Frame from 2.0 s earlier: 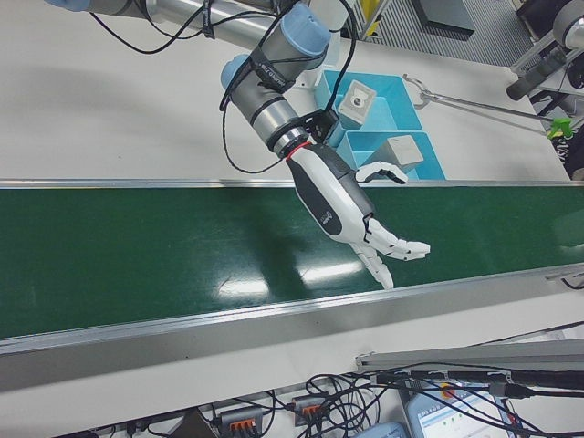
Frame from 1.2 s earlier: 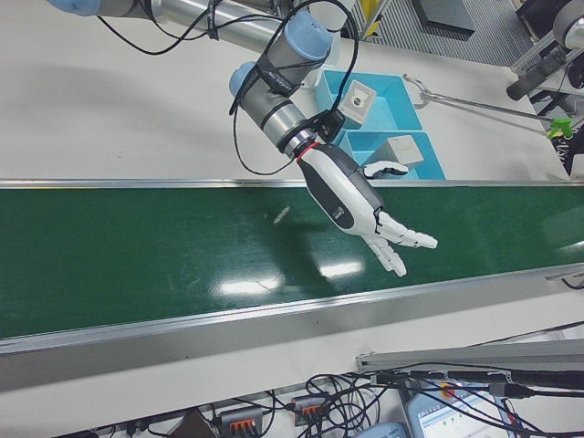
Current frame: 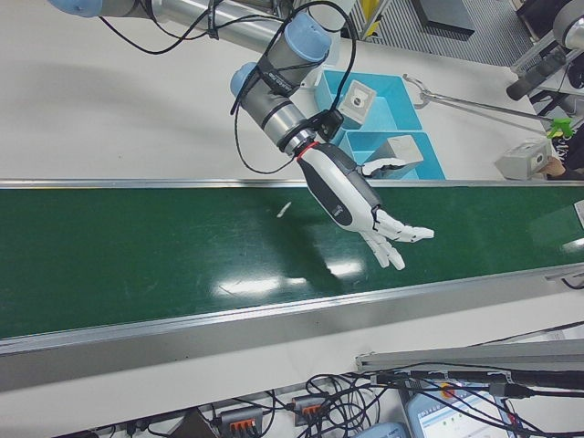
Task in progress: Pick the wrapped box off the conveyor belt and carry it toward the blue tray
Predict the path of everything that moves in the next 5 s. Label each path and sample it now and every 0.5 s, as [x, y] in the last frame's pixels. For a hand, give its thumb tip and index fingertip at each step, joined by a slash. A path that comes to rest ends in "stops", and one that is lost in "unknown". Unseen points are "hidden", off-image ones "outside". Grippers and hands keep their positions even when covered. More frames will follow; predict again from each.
wrapped white box: [580, 213] [578, 214] [575, 213] [573, 213] [570, 212] [568, 211] [565, 210] [561, 210] [557, 209] [553, 209] [548, 209]
small white carton: [524, 160] [538, 155] [531, 156] [523, 157] [526, 155] [532, 153] [535, 151] [538, 149] [542, 146] [546, 143] [552, 139]
white five-fingered robot hand: [405, 163]/[433, 234] [403, 161]/[433, 232] [403, 164]/[433, 229] [403, 167]/[433, 226] [397, 180]/[420, 213] [389, 195]/[402, 197] [392, 176]/[416, 213] [395, 158]/[426, 230] [389, 158]/[412, 235] [384, 158]/[398, 241] [380, 156]/[395, 235]
human hand: [547, 158]/[535, 170] [553, 171]/[527, 173] [547, 163]/[528, 175] [541, 155]/[528, 176] [541, 159]/[524, 175] [543, 165]/[519, 174] [544, 167]/[519, 172] [545, 166]/[521, 170] [549, 162]/[524, 166] [553, 158]/[527, 162] [556, 158]/[530, 155]

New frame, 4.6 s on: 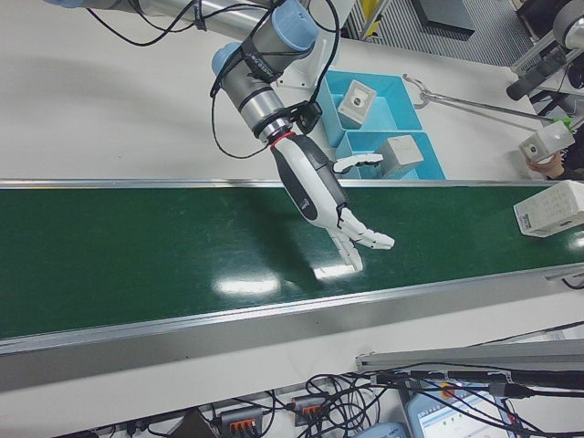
wrapped white box: [552, 209] [546, 209] [540, 209] [534, 209] [528, 210] [519, 210] [510, 210] [500, 211] [491, 211] [481, 212] [470, 212]
white five-fingered robot hand: [382, 158]/[394, 242] [379, 156]/[395, 232] [378, 153]/[397, 225] [380, 151]/[400, 220] [382, 148]/[404, 216] [383, 148]/[405, 214] [383, 148]/[406, 212] [384, 149]/[408, 209] [380, 151]/[403, 218] [374, 154]/[396, 230] [374, 159]/[392, 234]
human hand: [554, 157]/[527, 161] [557, 159]/[531, 153] [558, 158]/[532, 150] [557, 155]/[529, 152] [557, 151]/[525, 154] stops

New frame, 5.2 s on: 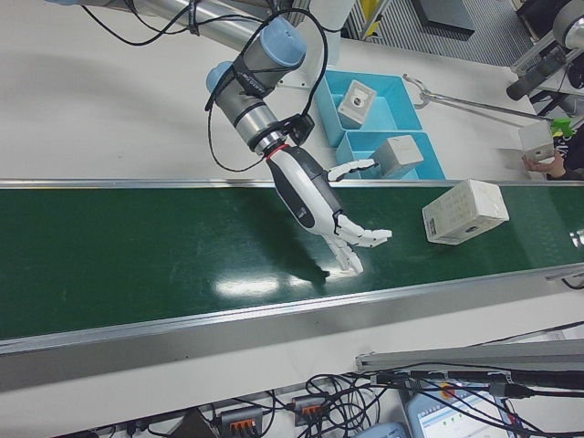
wrapped white box: [465, 212] [456, 212] [448, 213] [440, 213] [426, 213] [414, 214] [402, 214] [391, 214] [393, 205] [398, 192] [405, 173]
white five-fingered robot hand: [377, 162]/[391, 234] [375, 165]/[389, 235] [369, 171]/[382, 239] [364, 178]/[376, 241] [368, 177]/[383, 239] [370, 172]/[388, 237] [370, 160]/[389, 237] [376, 165]/[392, 235] [378, 164]/[400, 224] [379, 162]/[409, 210] [383, 152]/[419, 191]

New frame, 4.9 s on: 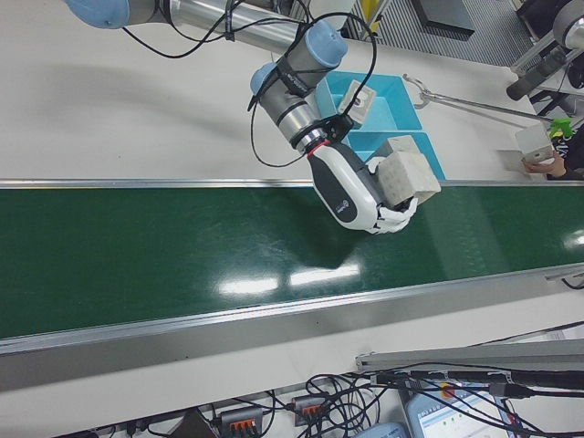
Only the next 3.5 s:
wrapped white box: [402, 181] [421, 131] [426, 119] [428, 118] [429, 117] [409, 125] [382, 135] [365, 141]
white five-fingered robot hand: [381, 160]/[417, 198] [400, 111]/[433, 150] [409, 98]/[440, 139] [416, 96]/[444, 137] [422, 94]/[448, 136] [428, 82]/[460, 130] [433, 68]/[475, 123] [436, 59]/[485, 119]
human hand: [555, 152]/[522, 161] [556, 157]/[526, 164] [556, 158]/[528, 166] [556, 158]/[531, 167] [556, 158]/[533, 169] [558, 156]/[532, 163] [560, 153]/[530, 155] [562, 151]/[528, 151]

